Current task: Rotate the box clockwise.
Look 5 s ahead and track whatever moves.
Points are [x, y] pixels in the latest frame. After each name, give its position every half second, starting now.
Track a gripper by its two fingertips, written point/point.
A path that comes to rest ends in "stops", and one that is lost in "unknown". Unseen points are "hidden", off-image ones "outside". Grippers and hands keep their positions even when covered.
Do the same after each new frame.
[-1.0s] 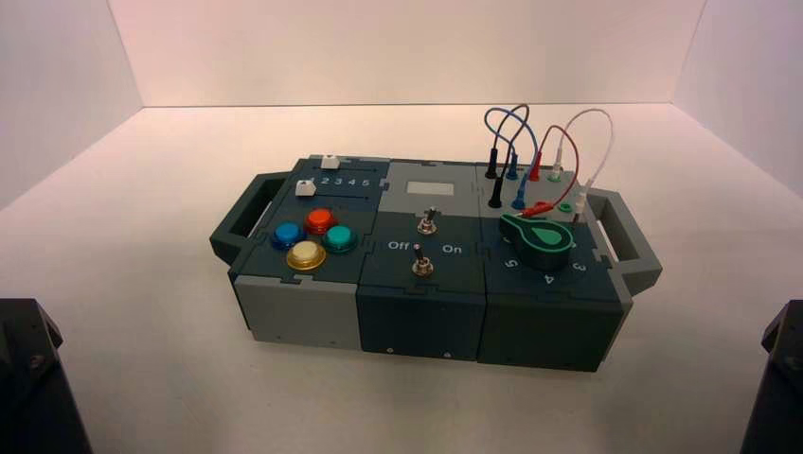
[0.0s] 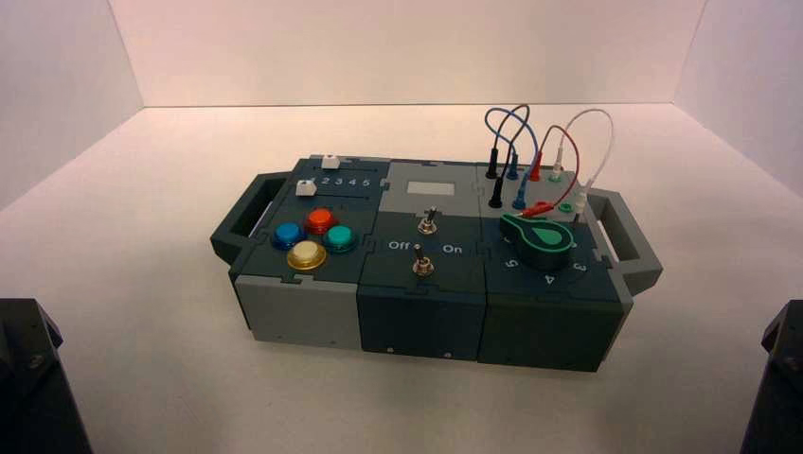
grey control box with buttons and wires: [433, 257] [433, 257] [433, 257] [433, 257] [433, 257] [433, 257] [433, 257] [431, 255] [430, 252] [438, 252] [452, 256]
robot's left gripper: outside [199, 36]/[199, 35] [238, 123]/[239, 123] [252, 232]/[253, 232] [257, 324]/[258, 324] [300, 339]/[300, 339] [302, 348]/[303, 348] [298, 340]/[299, 340] [276, 310]/[276, 310] [277, 281]/[278, 281] [283, 247]/[283, 247]
robot's right gripper: outside outside [586, 29]/[587, 29] [547, 90]/[548, 90] [536, 115]/[537, 115] [536, 128]/[537, 128] [523, 162]/[525, 162] [525, 176]/[526, 176] [533, 179]/[534, 179] [541, 191]/[541, 191] [545, 196]/[545, 196]

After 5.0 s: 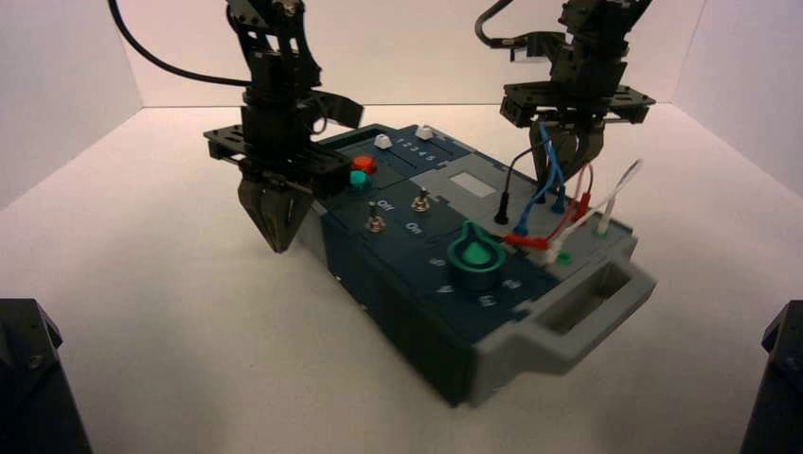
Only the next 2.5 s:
grey control box with buttons and wires: [452, 256] [437, 258] [423, 259] [409, 261] [400, 262] [394, 263]
robot's left gripper: [283, 247]/[283, 247] [288, 227]/[288, 227] [302, 213]/[302, 213] [311, 196]/[311, 196] [303, 184]/[304, 184] [269, 138]/[270, 138]
robot's right gripper: [545, 196]/[545, 196] [546, 217]/[546, 217] [539, 225]/[539, 225] [522, 234]/[523, 234] [524, 243]/[524, 243] [531, 194]/[532, 194]

